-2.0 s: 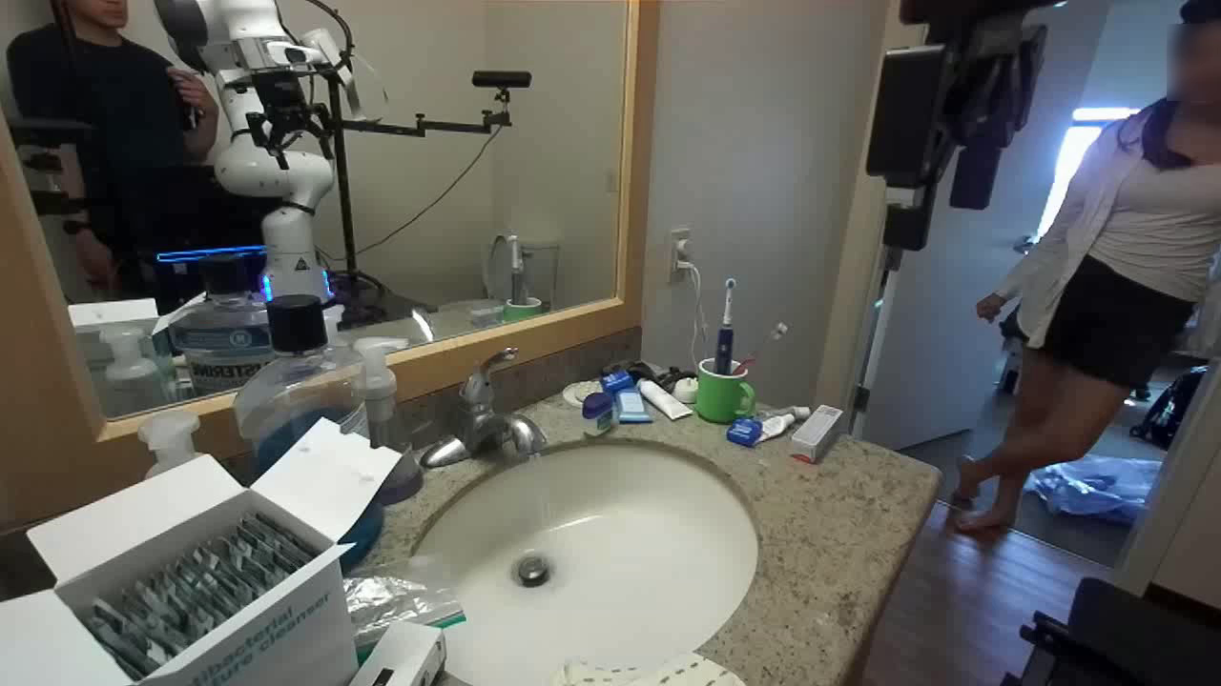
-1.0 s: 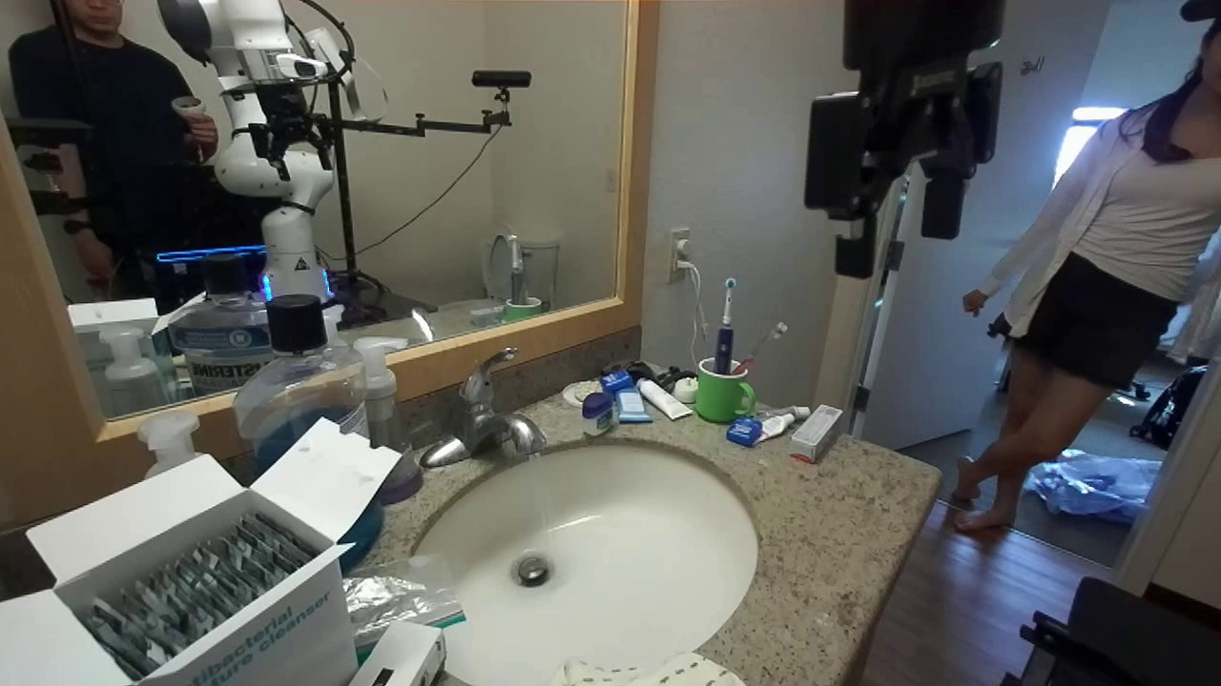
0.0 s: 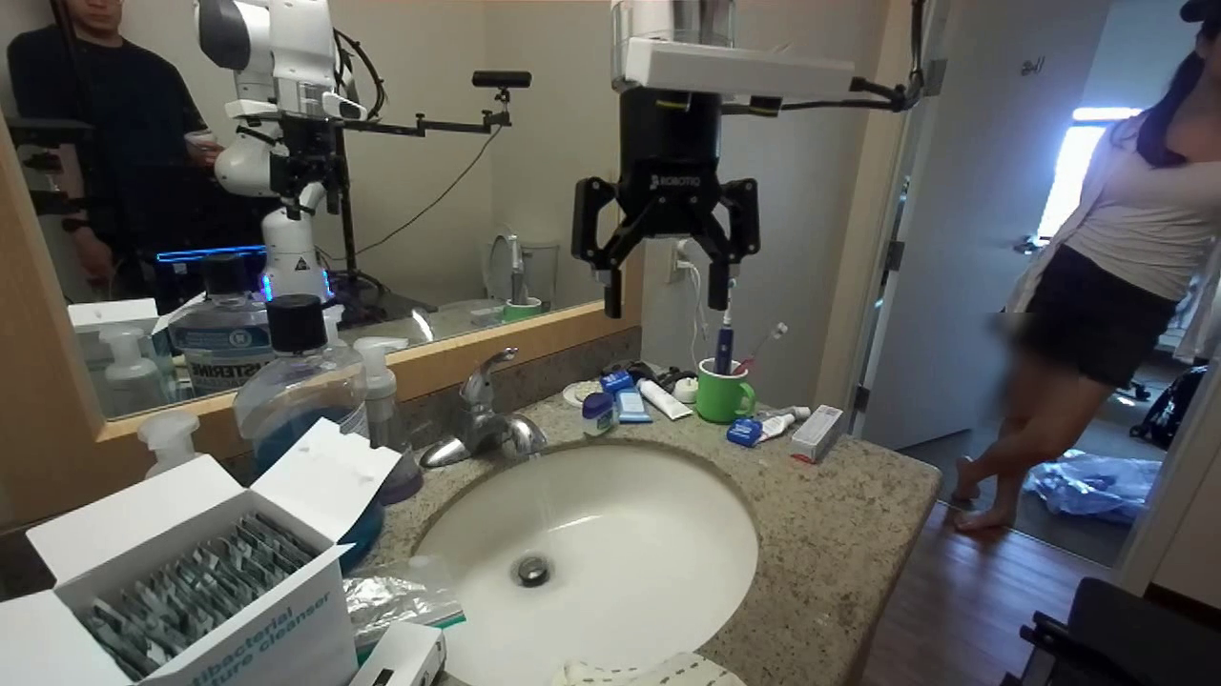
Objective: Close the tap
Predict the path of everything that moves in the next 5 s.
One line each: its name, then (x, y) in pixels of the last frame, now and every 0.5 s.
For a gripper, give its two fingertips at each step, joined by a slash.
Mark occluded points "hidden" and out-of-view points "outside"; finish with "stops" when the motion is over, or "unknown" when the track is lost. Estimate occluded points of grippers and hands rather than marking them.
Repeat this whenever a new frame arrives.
gripper: (710, 309)/(615, 316) (664, 320)/(574, 330) (673, 319)/(592, 338) (665, 321)/(592, 341) (629, 338)/(565, 356) (547, 351)/(515, 353) (495, 331)/(494, 331) (488, 325)/(488, 325) (505, 326)/(505, 326) (516, 341)/(515, 340) (516, 348)/(515, 348)

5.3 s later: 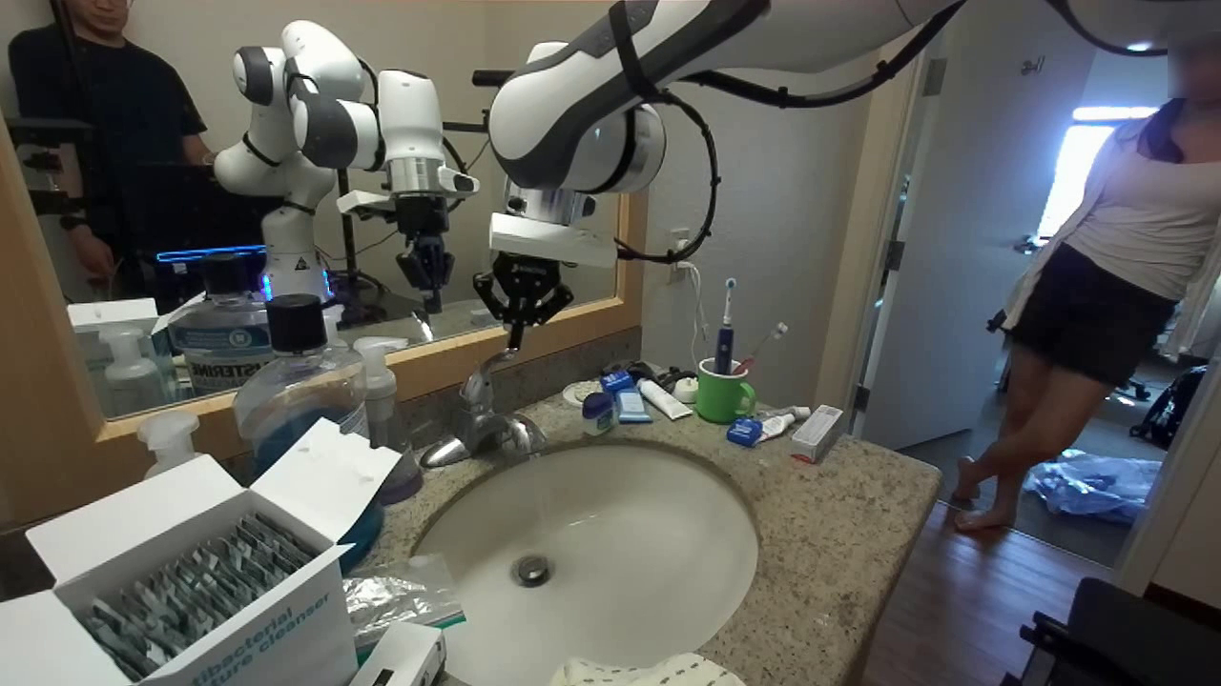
gripper: (515, 348)/(515, 348) (513, 348)/(512, 348) (513, 349)/(513, 349) (515, 376)/(514, 376) (516, 385)/(515, 385) (511, 369)/(510, 369) (538, 356)/(537, 356) (590, 361)/(590, 361) (607, 363)/(607, 364) (626, 358)/(613, 369) (628, 357)/(611, 370)

